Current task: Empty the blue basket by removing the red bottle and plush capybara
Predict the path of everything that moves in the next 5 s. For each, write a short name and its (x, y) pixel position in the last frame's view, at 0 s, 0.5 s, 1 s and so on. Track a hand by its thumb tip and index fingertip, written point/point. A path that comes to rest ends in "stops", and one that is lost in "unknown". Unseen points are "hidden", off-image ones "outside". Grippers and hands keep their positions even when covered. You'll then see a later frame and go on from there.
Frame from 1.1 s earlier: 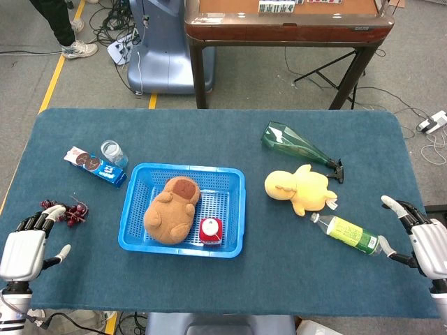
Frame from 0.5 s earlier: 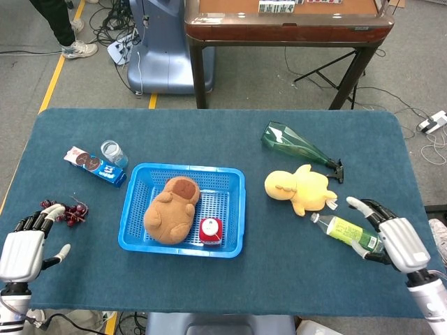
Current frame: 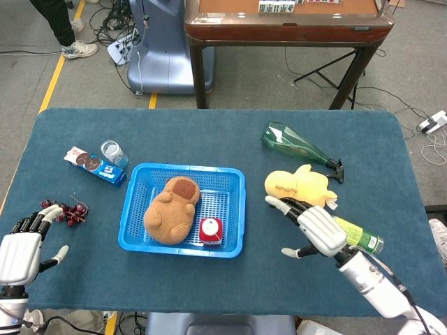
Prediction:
red juice bottle: (210, 231) (210, 231) (208, 229) (225, 218) (256, 202) (281, 236) (275, 245) (271, 228) (267, 222) stops
right robot hand: (283, 251)/(267, 198) (241, 248)/(221, 200) (217, 242)/(200, 206) (231, 229)/(218, 197) (264, 214)/(254, 177) (287, 244)/(275, 213) (279, 250)/(267, 221) (287, 230)/(274, 193) (274, 230)/(256, 188) (244, 236)/(215, 194) (206, 228)/(170, 192)

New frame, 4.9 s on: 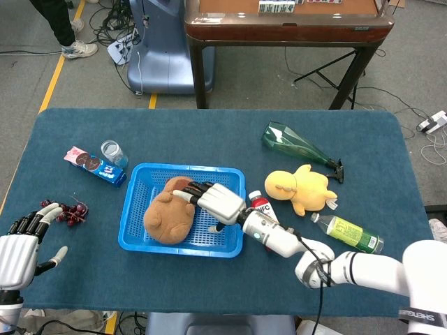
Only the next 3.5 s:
brown plush capybara: (172, 211) (170, 210) (172, 208) (171, 190) (241, 144) (265, 147) (252, 157) (249, 159)
blue plastic basket: (183, 209) (183, 209) (183, 209) (183, 209) (183, 209) (183, 209) (177, 213) (175, 214)
right robot hand: (210, 229)/(174, 192) (191, 225)/(154, 194) (188, 220)/(161, 195) (191, 203)/(164, 175) (257, 165)/(238, 127) (275, 163)/(266, 128) (263, 168)/(253, 126) (288, 168)/(277, 125)

